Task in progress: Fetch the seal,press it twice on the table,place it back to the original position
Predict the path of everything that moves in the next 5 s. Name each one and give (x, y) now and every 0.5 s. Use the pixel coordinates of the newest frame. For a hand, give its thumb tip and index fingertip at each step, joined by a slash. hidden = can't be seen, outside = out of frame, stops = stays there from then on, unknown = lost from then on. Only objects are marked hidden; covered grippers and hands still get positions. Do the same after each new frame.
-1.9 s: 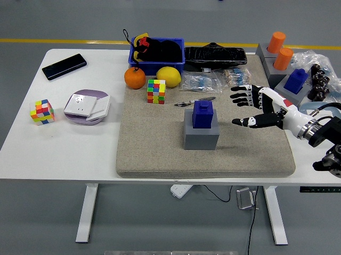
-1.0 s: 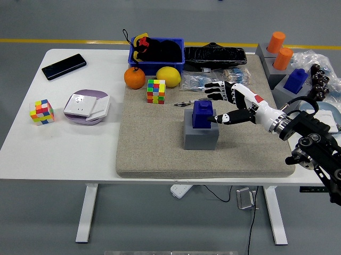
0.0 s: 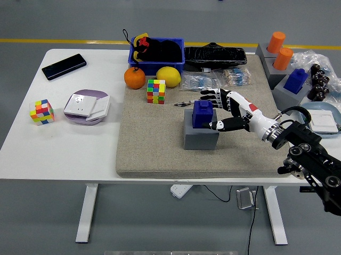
blue block-shaped seal: (202, 115) (202, 116) (203, 116) (202, 116) (202, 111) (215, 93) (244, 95) (248, 118) (248, 129) (241, 106) (218, 105)
right robot hand: (203, 125)/(201, 92) (200, 125)/(198, 95) (199, 124)/(197, 98) (199, 120)/(198, 102) (198, 114)/(198, 95) (212, 98)/(211, 77) (240, 99)/(242, 80) (243, 120)/(245, 103) (244, 131)/(246, 115) (238, 110)/(240, 91) (215, 110)/(215, 91)

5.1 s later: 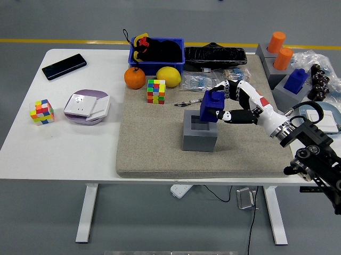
blue block-shaped seal: (212, 106) (202, 110) (202, 113) (202, 115) stops
right robot hand: (209, 111)/(209, 92) (200, 114)/(199, 95) (199, 116)/(198, 98) (199, 118)/(198, 100) (200, 118)/(199, 101) (199, 119)/(199, 102) (198, 121)/(198, 103) (199, 123)/(198, 104) (199, 125)/(197, 99) (200, 123)/(198, 89) (220, 113)/(219, 78)

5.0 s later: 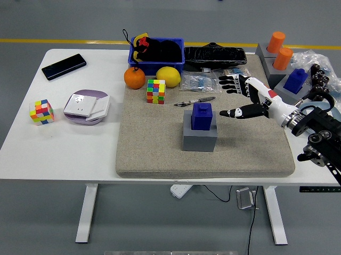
right robot hand: (220, 113)/(219, 78) (251, 103)/(253, 71) (303, 90)/(302, 69) outside outside outside outside outside outside outside outside

